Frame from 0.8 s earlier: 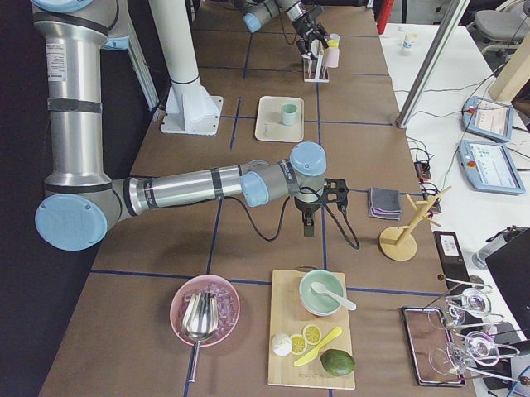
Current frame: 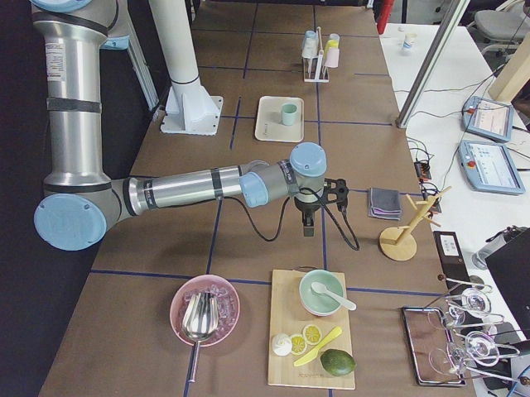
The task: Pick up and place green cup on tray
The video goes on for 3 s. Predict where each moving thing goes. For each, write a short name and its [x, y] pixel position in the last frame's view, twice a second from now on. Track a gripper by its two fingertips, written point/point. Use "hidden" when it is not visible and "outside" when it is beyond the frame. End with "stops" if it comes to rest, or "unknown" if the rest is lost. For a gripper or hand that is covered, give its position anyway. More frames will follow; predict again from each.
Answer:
robot's left gripper: outside/[324, 5] outside outside outside outside stops
robot's right gripper: [308, 207]/[309, 232] [307, 214]/[308, 239] [306, 233]/[308, 261] [303, 238]/[305, 267] [299, 243]/[299, 273] [297, 246]/[296, 275] [296, 247]/[295, 276]

